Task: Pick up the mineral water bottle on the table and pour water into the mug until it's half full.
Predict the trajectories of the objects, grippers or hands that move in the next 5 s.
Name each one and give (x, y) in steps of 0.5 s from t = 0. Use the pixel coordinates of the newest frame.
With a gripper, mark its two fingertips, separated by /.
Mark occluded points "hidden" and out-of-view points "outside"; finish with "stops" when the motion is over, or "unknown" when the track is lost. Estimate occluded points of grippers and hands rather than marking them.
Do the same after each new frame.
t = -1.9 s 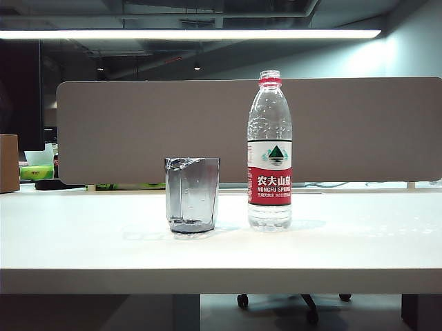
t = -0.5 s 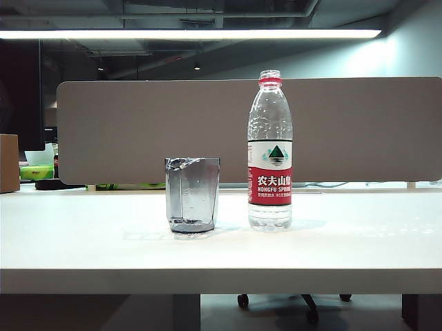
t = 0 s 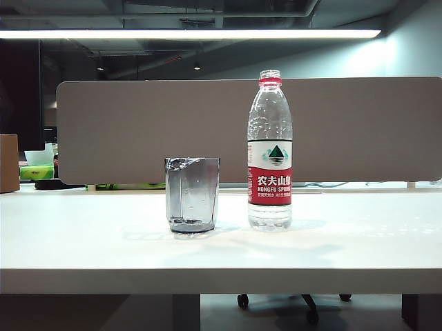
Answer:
clear water bottle with red and white label: (270, 153) (270, 153) (270, 153) (270, 153) (271, 153) (276, 148) (294, 131) (293, 125) (283, 130) (292, 135) (305, 131)
robot's left gripper: outside outside outside (17, 2)/(17, 2) (17, 2)/(17, 2) (15, 6)/(15, 5) stops
robot's right gripper: outside (337, 125)/(388, 136) (269, 164)/(313, 171) (250, 161)/(291, 166) (247, 164)/(276, 167) (258, 167)/(278, 164) (288, 152)/(299, 138) (294, 144)/(300, 126) (285, 153)/(288, 134) (299, 157)/(298, 137) (314, 152)/(311, 132)

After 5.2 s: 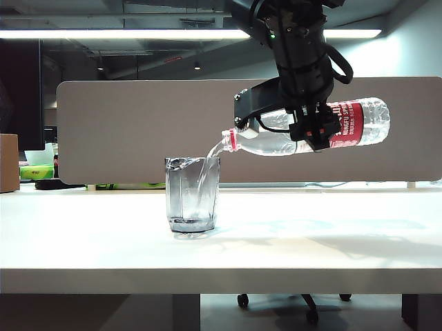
clear water bottle with red and white label: (309, 129) (305, 124) (291, 117) (278, 132) (276, 160) (287, 148) (284, 153) stops
robot's left gripper: (14, 8)/(14, 8) (14, 10)/(14, 9) (13, 10)/(13, 10) (13, 10)/(13, 9) (13, 10)/(13, 10) (13, 10)/(13, 9) outside outside outside outside outside
robot's right gripper: (318, 149)/(314, 129) (314, 143)/(308, 123) (306, 134)/(300, 113) (276, 148)/(282, 128) (254, 181)/(277, 170) (279, 164)/(304, 164) (259, 172)/(305, 174) (296, 125)/(346, 131) (328, 72)/(330, 73) (318, 81)/(320, 82) (319, 89)/(321, 90)

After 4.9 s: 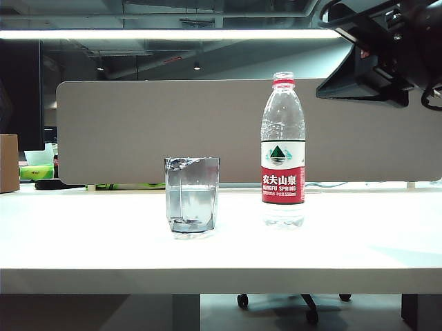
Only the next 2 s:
robot's right gripper: (319, 89)/(321, 90) (424, 20)/(426, 21) outside outside outside

